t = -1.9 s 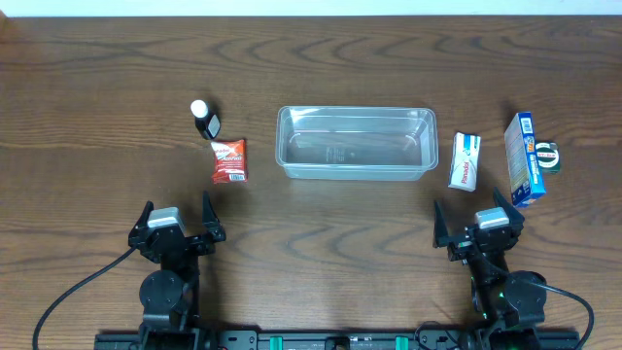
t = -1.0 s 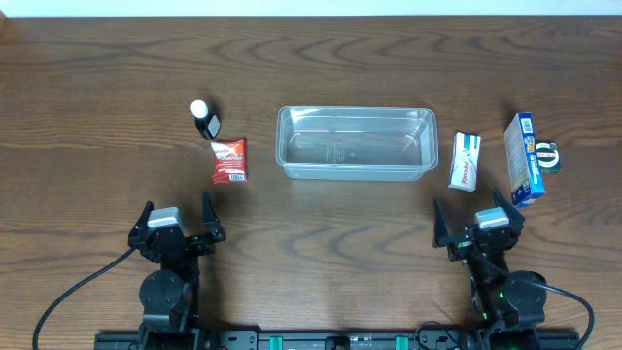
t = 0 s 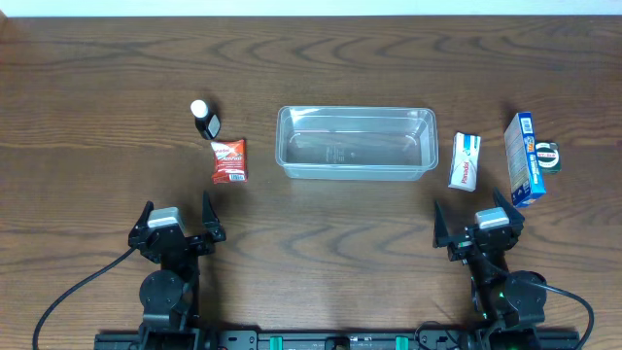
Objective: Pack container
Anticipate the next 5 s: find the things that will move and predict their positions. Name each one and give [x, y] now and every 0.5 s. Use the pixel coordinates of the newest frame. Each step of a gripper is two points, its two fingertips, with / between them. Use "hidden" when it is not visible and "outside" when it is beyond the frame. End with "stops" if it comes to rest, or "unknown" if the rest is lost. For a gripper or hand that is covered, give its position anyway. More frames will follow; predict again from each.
robot's right gripper: [437, 201]/[491, 190] [437, 201]/[491, 190] [437, 201]/[491, 190] [437, 201]/[491, 189] [496, 172]/[565, 175] [538, 135]/[603, 139] [527, 134]/[581, 136] [512, 152]/[546, 150] [510, 157]/[540, 156] [515, 155]/[539, 154] [517, 153]/[537, 152]

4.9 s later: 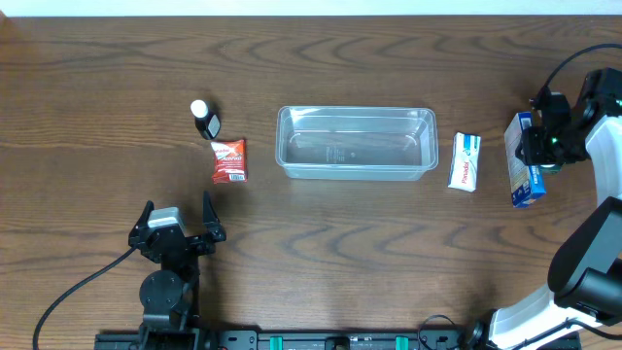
blue and white carton: [525, 159] [524, 159] [523, 152] [522, 132] [472, 100] [399, 87] [386, 117] [383, 136] [384, 144] [385, 148] [386, 150]
robot's right gripper: [518, 153]/[538, 152] [518, 156]/[531, 157] [521, 157]/[530, 157] [529, 150]/[529, 150] [484, 77]/[485, 76] [394, 88]/[395, 87] [388, 123]/[389, 121] [384, 136]/[384, 134] [385, 141]/[386, 140] [386, 142]/[386, 141] [386, 146]/[386, 145]

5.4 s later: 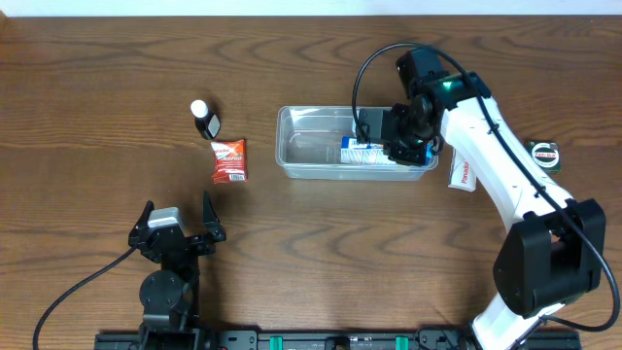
robot's right gripper: [386, 151]/[386, 150] [386, 155]/[386, 154] [386, 156]/[386, 155] [386, 157]/[386, 156] [384, 157]/[384, 154] [382, 162]/[384, 149] [383, 151]/[385, 137] [379, 130]/[385, 115] [380, 116]/[381, 115] [367, 123]/[367, 123] [360, 131]/[360, 131]

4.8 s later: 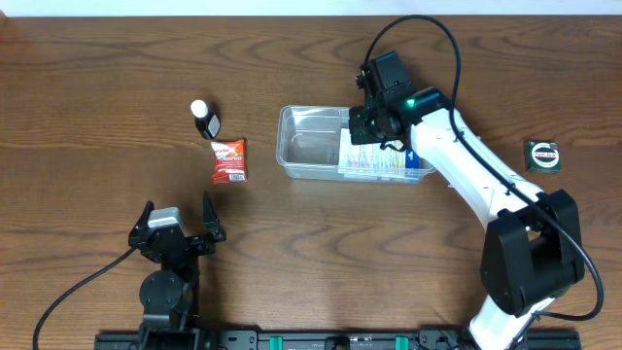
blue and white carton: [379, 154] [379, 154] [379, 154] [379, 154] [378, 154] [373, 153] [368, 153] stops
clear plastic container: [358, 144] [358, 144] [358, 144] [357, 144] [356, 144] [350, 144] [344, 143] stops
robot's right gripper: [360, 128]/[360, 128] [398, 118]/[398, 118] [474, 126]/[515, 141] [462, 148]/[501, 163] [438, 138]/[473, 146] [432, 143]/[472, 146] [443, 146]/[484, 148] [451, 145]/[490, 146] [452, 150]/[490, 154] [452, 151]/[487, 154] [457, 152]/[481, 154]

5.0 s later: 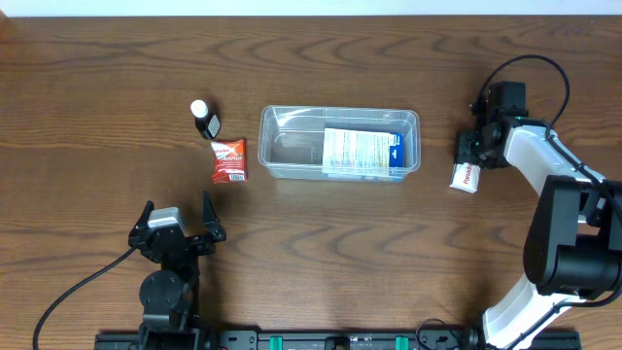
white Panadol pack: [468, 162] [469, 162] [469, 162] [469, 162] [470, 162] [471, 160] [451, 125] [382, 115] [355, 113] [359, 121] [367, 132]
robot's right gripper: [457, 152]/[481, 154] [459, 150]/[482, 152] [455, 150]/[489, 152] [455, 157]/[484, 159] [459, 160]/[479, 163] [460, 157]/[479, 160] [453, 102]/[474, 95] [369, 112]/[379, 93] [352, 126]/[356, 106] [359, 138]/[361, 120] [367, 142]/[370, 124]

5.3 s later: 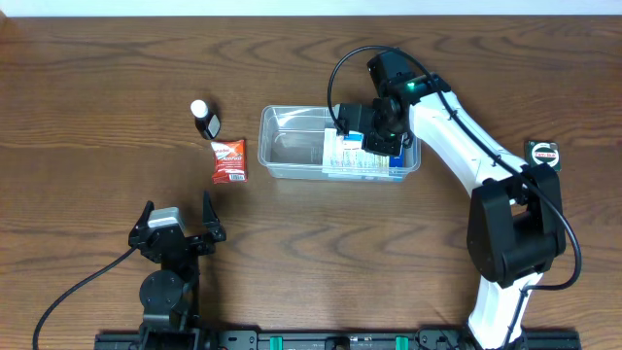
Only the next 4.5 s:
white Panadol pack: [371, 139] [379, 138] [379, 137] [380, 137] [380, 139] [380, 139] [380, 139] [381, 139] [385, 139] [390, 139]
robot's right gripper: [368, 149]/[371, 132] [377, 146]/[381, 127] [376, 148]/[380, 128] [374, 141]/[381, 120] [376, 115]/[391, 106] [410, 131]/[431, 131] [409, 144]/[425, 145] [411, 145]/[420, 146] [421, 146]/[426, 146] [424, 143]/[431, 143]

